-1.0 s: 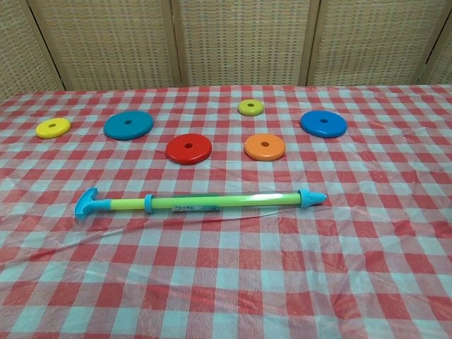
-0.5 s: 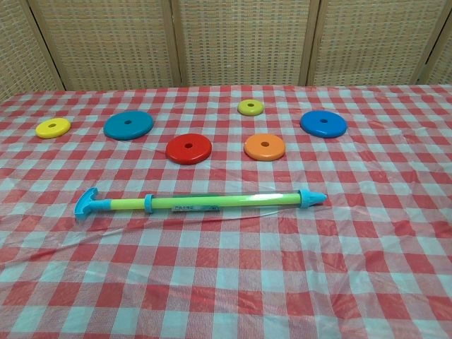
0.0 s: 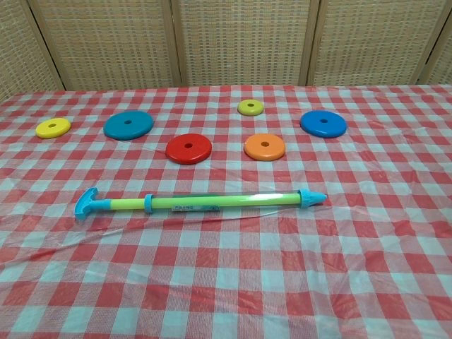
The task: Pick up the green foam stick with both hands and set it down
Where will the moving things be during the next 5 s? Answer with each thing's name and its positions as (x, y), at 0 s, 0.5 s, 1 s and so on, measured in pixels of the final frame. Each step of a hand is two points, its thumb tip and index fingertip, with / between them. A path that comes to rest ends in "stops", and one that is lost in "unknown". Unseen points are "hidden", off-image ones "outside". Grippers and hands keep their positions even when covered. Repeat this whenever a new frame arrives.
green and blue water squirter: (203, 202) (203, 202) (203, 202) (203, 202) (203, 204) (202, 213) (197, 204) (191, 168) (194, 151) (200, 136) (210, 129)
left robot hand: outside (60, 167)/(72, 145) (103, 186)/(112, 169) (116, 201)/(122, 187) (115, 212)/(121, 199) (113, 215)/(117, 204) (108, 199)/(112, 188) (106, 165)/(109, 152) (106, 148)/(108, 136) (109, 134)/(112, 123) (119, 127)/(122, 115)
right robot hand: outside outside outside outside outside outside outside outside outside (386, 159)/(358, 102) (341, 153)/(321, 109)

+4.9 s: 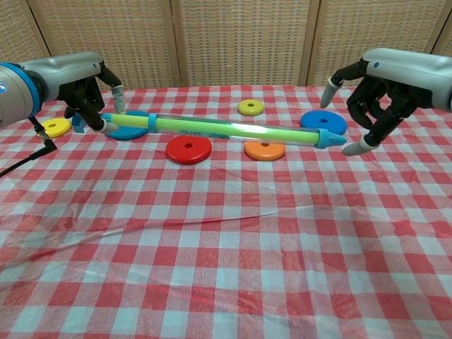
green and blue water squirter: (208, 129) (216, 129) (218, 129) (217, 129) (218, 129) (227, 127) (236, 121) (243, 117) (245, 118) (239, 167) (257, 177)
left robot hand: (118, 127)/(121, 115) (125, 128)/(128, 116) (127, 128)/(129, 117) (126, 129)/(128, 117) (122, 129)/(124, 117) (115, 129)/(116, 117) (99, 129)/(100, 116) (83, 128)/(84, 115) (73, 128)/(75, 116) (76, 136)/(88, 116) (59, 157)/(86, 90)
right robot hand: (343, 152)/(323, 107) (334, 158)/(316, 115) (330, 157)/(318, 124) (328, 153)/(326, 128) (332, 150)/(334, 128) (353, 146)/(355, 124) (390, 134)/(394, 111) (419, 125)/(424, 102) (432, 124)/(437, 100) (434, 144)/(419, 101) (441, 158)/(420, 85)

